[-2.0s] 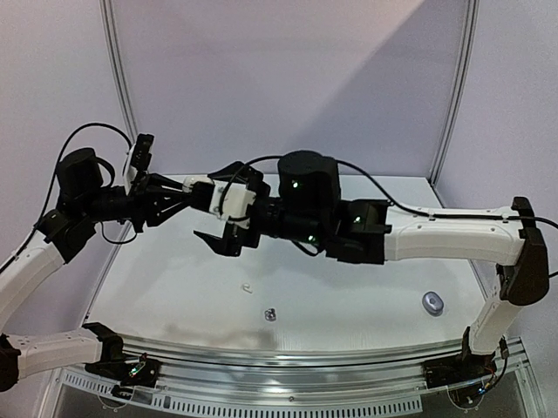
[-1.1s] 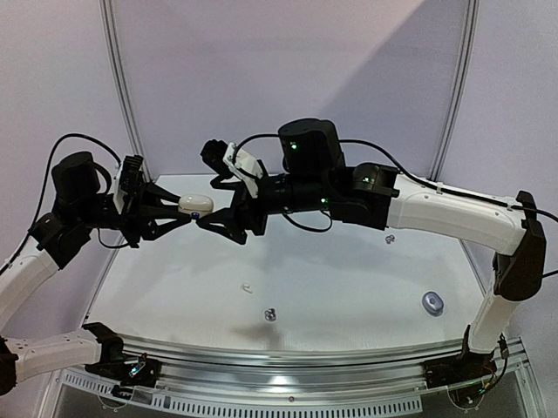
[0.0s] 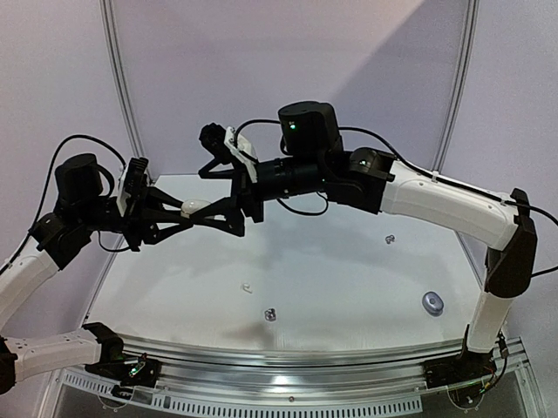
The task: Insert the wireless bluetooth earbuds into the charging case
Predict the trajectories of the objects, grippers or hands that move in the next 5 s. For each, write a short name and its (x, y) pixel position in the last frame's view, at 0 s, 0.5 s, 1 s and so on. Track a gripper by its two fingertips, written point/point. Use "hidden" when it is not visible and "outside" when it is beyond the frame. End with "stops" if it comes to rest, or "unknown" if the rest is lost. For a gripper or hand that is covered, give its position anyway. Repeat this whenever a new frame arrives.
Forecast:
white charging case: (197, 212) (197, 211) (198, 212) (199, 214) (199, 216) (198, 219) (198, 221) (198, 223) (200, 224) stops
robot's left gripper: (193, 212)/(191, 223) (194, 212)/(192, 222) (194, 212)/(192, 224) (194, 215)/(193, 227) (194, 222)/(192, 234) (198, 228)/(196, 236) (193, 226)/(191, 233) (194, 225)/(193, 233) (195, 226)/(194, 234) stops
robot's right gripper: (193, 219)/(201, 175) (194, 216)/(205, 178) (195, 217)/(207, 181) (195, 216)/(207, 182) (199, 200)/(214, 168) (198, 182)/(215, 153) (215, 152)/(229, 140) (184, 196)/(194, 173) (189, 209)/(194, 195) (191, 214)/(194, 206) (191, 214)/(192, 209)

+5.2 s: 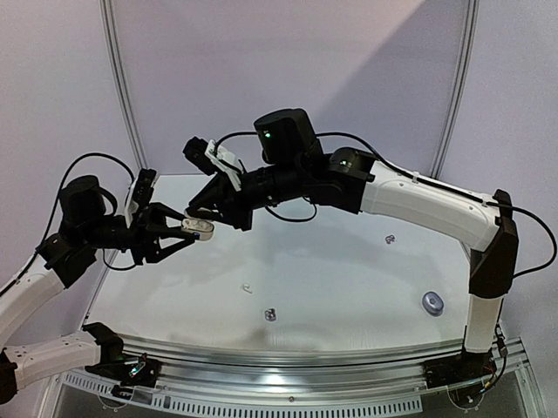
white charging case: (199, 226) (196, 224) (195, 223) (195, 223) (195, 227) (196, 231) (190, 223) (180, 211) (175, 206) stops
robot's left gripper: (196, 225)/(193, 239) (199, 226)/(195, 240) (198, 227)/(195, 237) (197, 227)/(194, 236) (195, 230)/(192, 241) (198, 238)/(195, 247) (192, 230)/(191, 238) (176, 212)/(179, 218) stops
robot's right gripper: (189, 213)/(190, 208) (187, 210)/(188, 205) (186, 210)/(187, 205) (184, 212)/(189, 198) (190, 213)/(194, 200) (189, 206)/(196, 190) (216, 172)/(236, 164) (236, 248)/(257, 242) (233, 280)/(245, 272) (240, 283)/(246, 278) (240, 285)/(245, 280)

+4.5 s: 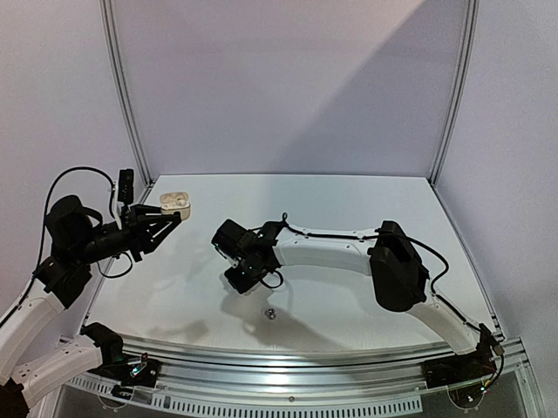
white charging case: (175, 206) (176, 206) (177, 206) (175, 201) (172, 195) (169, 190) (166, 185) (163, 181) stops
robot's left gripper: (178, 212)/(180, 218) (178, 213)/(181, 218) (179, 213)/(181, 219) (179, 213)/(181, 219) (174, 205)/(177, 210) (175, 189)/(180, 194) (170, 180)/(177, 184) stops
robot's right gripper: (240, 283)/(246, 278) (240, 285)/(245, 280) (243, 288)/(249, 283) (244, 289)/(248, 285) (236, 234)/(241, 231) (188, 113)/(196, 111) (153, 154)/(160, 150) (149, 169)/(155, 165) (151, 162)/(157, 158) (150, 169)/(156, 165) (152, 173)/(158, 169)

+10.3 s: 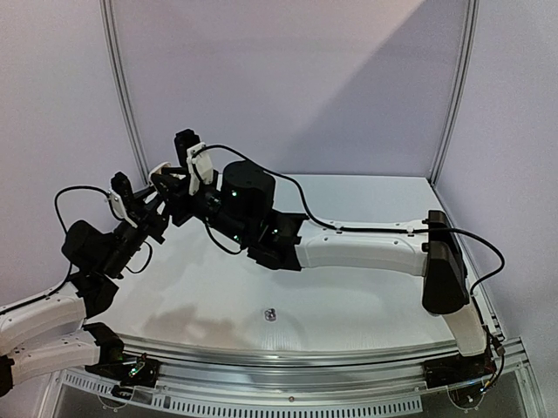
white charging case: (163, 179) (167, 182) (167, 183) (187, 203) (199, 219) (201, 221) (198, 205) (193, 197) (190, 192) (218, 191) (291, 234)
robot's left gripper: (168, 183)/(175, 188) (171, 185)/(178, 190) (172, 185)/(179, 190) (191, 205)/(196, 215) (198, 215)/(202, 227) (200, 215)/(203, 227) (202, 206)/(201, 214) (198, 200)/(194, 207) (196, 197)/(193, 203) (194, 186)/(197, 204) (187, 196)/(200, 208)
robot's right gripper: (154, 177)/(164, 172) (154, 178)/(167, 171) (155, 168)/(171, 159) (184, 119)/(205, 110) (185, 194)/(201, 181) (195, 227)/(212, 210) (216, 187)/(232, 167) (195, 202)/(202, 191) (194, 200)/(197, 195) (218, 195)/(221, 192) (296, 231)/(301, 233)

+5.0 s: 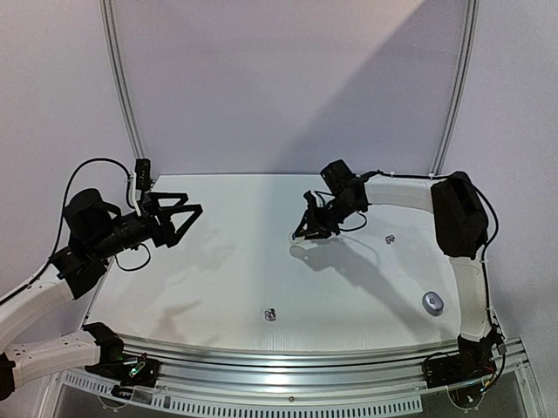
white charging case: (297, 238) (289, 245) stops
purple-grey charging case: (432, 303) (432, 303) (432, 303) (432, 303) (431, 302) (428, 301) (419, 298) (412, 297) (404, 290) (315, 185) hidden
robot's left gripper: (186, 196)/(200, 208) (185, 196)/(200, 208) (185, 196)/(200, 208) (184, 204)/(199, 216) (182, 205)/(197, 218) (181, 204)/(196, 217) (181, 204)/(196, 218) (180, 203)/(196, 217) (180, 203)/(196, 217) (193, 200)/(198, 223) (200, 195)/(199, 216)
robot's right gripper: (296, 235)/(301, 237) (289, 241)/(295, 244) (291, 236)/(305, 243) (361, 233)/(396, 232) (414, 290)/(450, 291) (409, 296)/(442, 304) (400, 296)/(426, 304) (399, 295)/(421, 301) (402, 296)/(418, 300) (315, 187)/(333, 175) (228, 207)/(233, 182)

